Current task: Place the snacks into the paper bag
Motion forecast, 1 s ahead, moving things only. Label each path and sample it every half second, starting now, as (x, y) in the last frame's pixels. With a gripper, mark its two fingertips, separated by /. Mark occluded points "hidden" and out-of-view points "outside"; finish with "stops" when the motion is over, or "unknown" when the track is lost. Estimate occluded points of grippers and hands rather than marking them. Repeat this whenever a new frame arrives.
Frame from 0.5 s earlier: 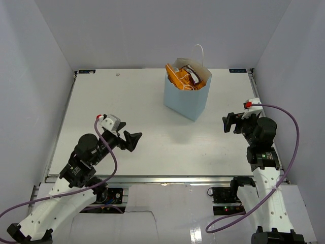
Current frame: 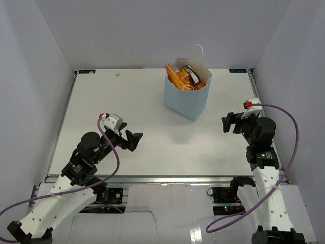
robot's right gripper: (223, 117)/(240, 114) (202, 105)/(212, 88) (217, 110)/(235, 104)

